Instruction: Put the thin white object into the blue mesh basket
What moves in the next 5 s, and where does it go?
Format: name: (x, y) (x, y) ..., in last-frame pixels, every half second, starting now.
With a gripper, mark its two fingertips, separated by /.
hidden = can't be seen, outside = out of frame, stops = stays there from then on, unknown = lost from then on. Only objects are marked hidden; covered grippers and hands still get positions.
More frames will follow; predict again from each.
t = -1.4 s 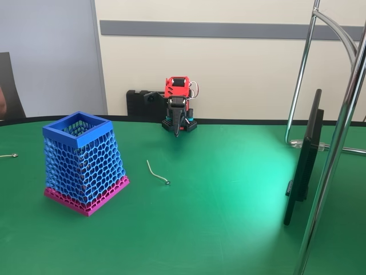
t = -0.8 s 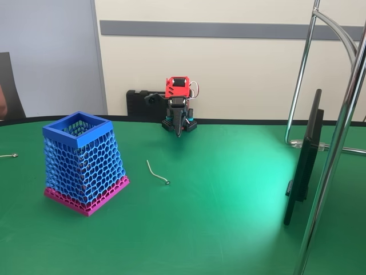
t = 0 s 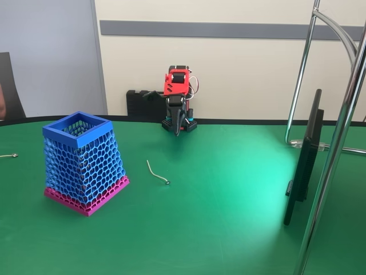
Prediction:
thin white wick with metal tab: (156, 174) (156, 174) (156, 174) (156, 174) (156, 174) (156, 174) (156, 174) (156, 174) (156, 174) (148, 167) (132, 123)
gripper: (176, 137)/(176, 137) (176, 139)/(176, 139) (170, 148)/(170, 148) (163, 164)/(160, 164) (165, 173)/(161, 174) (166, 178)/(162, 179) (167, 180)/(163, 181) (167, 180)/(163, 182) (165, 180)/(164, 180) (157, 171)/(156, 172) (144, 125)/(143, 124)

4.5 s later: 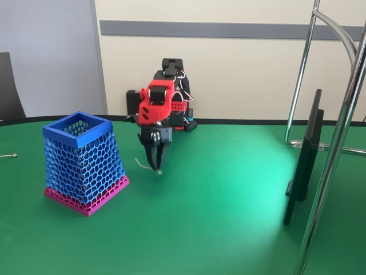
thin white wick with metal tab: (148, 167) (132, 123) (106, 76) (95, 90) (83, 104) (93, 109) (110, 155) (117, 174) stops
gripper: (157, 171)/(156, 172) (144, 125)/(143, 124) (123, 76)/(122, 75) (98, 94)/(97, 93) (89, 102)/(87, 99) (99, 96)/(96, 92) (90, 90)/(86, 86) (127, 100)/(126, 99) (168, 120)/(168, 120) (170, 135)/(170, 135) (171, 137)/(171, 137)

